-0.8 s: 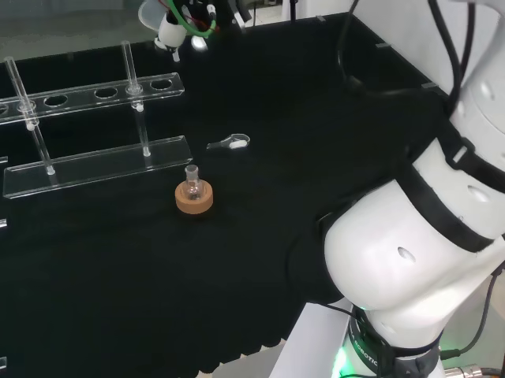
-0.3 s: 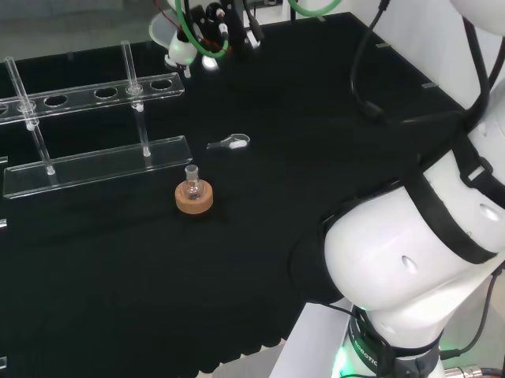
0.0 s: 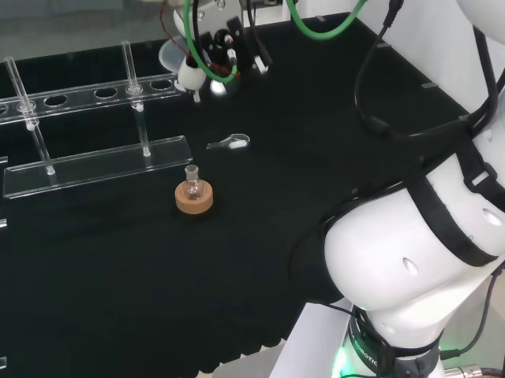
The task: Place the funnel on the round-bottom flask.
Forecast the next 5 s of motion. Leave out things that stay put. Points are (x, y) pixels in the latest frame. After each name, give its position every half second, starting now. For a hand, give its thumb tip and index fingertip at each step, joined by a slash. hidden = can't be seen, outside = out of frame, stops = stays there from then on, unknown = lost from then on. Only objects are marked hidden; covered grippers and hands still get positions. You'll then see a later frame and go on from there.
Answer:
translucent plastic funnel: (183, 66) (186, 93) (182, 114) (178, 135) (180, 145) (182, 148) (180, 148) (177, 149) (180, 151) (184, 153) (184, 154)
white robot hand: (181, 87)/(186, 69) (181, 114)/(188, 94) (178, 134)/(183, 114) (174, 153)/(179, 133) (176, 161)/(182, 142) (177, 165)/(184, 145) (176, 166)/(182, 146) (172, 166)/(178, 146) (174, 168)/(181, 148) (178, 170)/(185, 149) (178, 172)/(185, 150)

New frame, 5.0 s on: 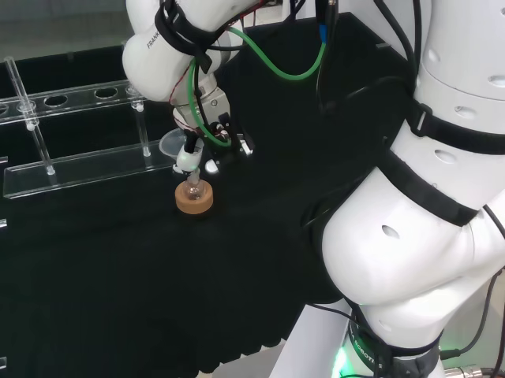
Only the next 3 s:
white robot hand: (178, 172)/(185, 150) (174, 172)/(181, 150) (178, 173)/(185, 152) (177, 173)/(184, 149) (170, 176)/(178, 130) (164, 171)/(171, 109) (178, 132)/(176, 64)

